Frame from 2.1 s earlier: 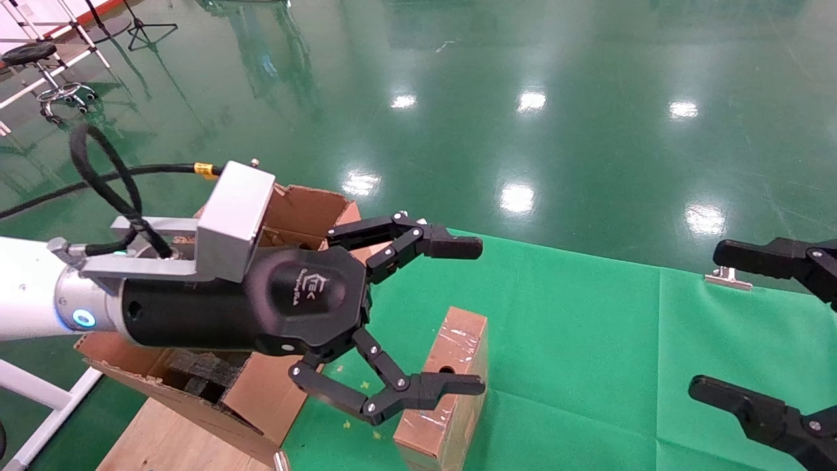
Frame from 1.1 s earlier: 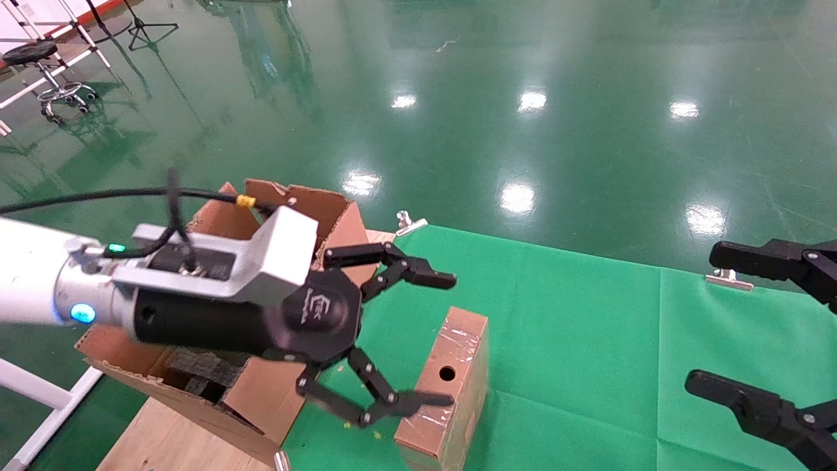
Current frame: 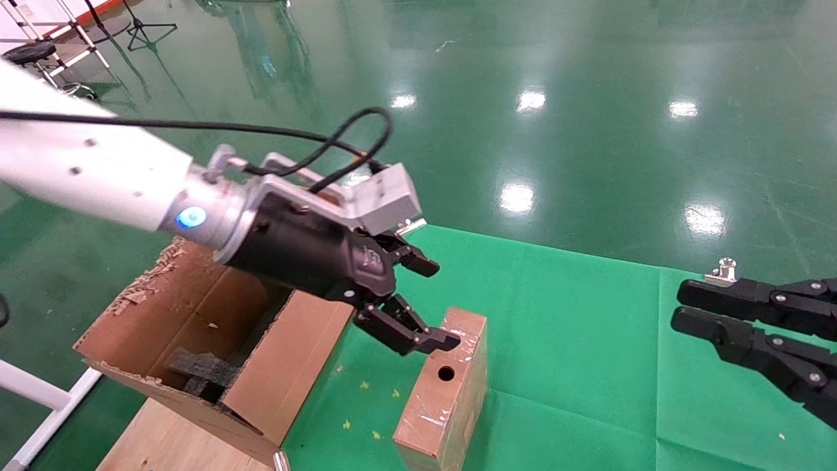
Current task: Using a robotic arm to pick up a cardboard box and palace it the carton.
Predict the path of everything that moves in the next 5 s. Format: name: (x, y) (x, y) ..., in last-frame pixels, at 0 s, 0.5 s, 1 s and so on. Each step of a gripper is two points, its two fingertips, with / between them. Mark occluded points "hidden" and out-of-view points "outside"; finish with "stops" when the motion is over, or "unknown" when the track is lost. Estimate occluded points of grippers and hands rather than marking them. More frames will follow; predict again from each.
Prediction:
small brown cardboard box: (445, 391) (445, 391) (445, 391) (445, 392) (449, 394) (447, 392) (440, 385) (406, 186) (290, 158) (243, 227) (196, 296)
robot's left gripper: (456, 343)/(445, 279) (462, 378)/(438, 321) (476, 407)/(447, 347) (483, 430)/(453, 369) (484, 435)/(455, 373) (482, 428)/(457, 377) (470, 372)/(456, 345) (381, 168)/(370, 155) (240, 188)/(229, 179) (201, 246)/(191, 239) (187, 279)/(176, 273)
robot's right gripper: (827, 376)/(833, 340) (827, 361)/(828, 352) (827, 360)/(828, 353) (827, 360)/(828, 353) (827, 362)/(829, 351) (828, 381)/(836, 335) outside outside outside stops

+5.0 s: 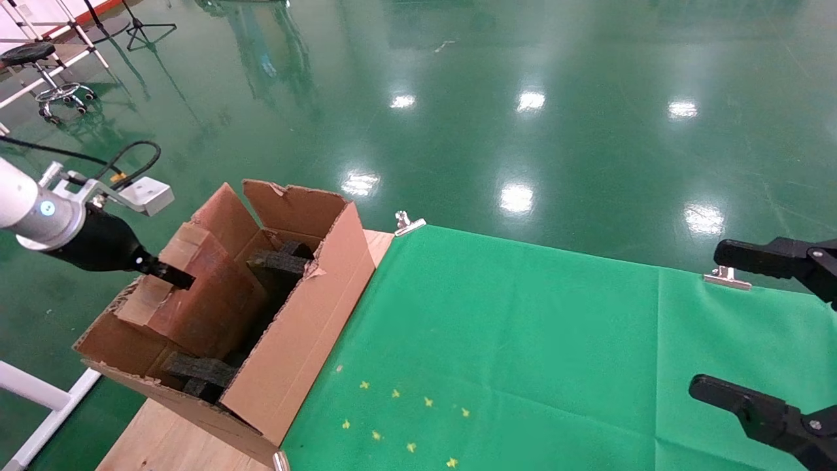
small brown cardboard box: (196, 296) (190, 300) (199, 301) (237, 317) (251, 335) stops
robot's left gripper: (187, 279)/(176, 273) (176, 278)/(166, 272) (178, 276)/(165, 269) (185, 275)/(160, 260) (245, 210)/(213, 188) (277, 191)/(247, 165) (354, 220)/(331, 187) (424, 256)/(407, 209) (464, 303)/(454, 229) (468, 374)/(470, 256) (466, 382)/(469, 260)

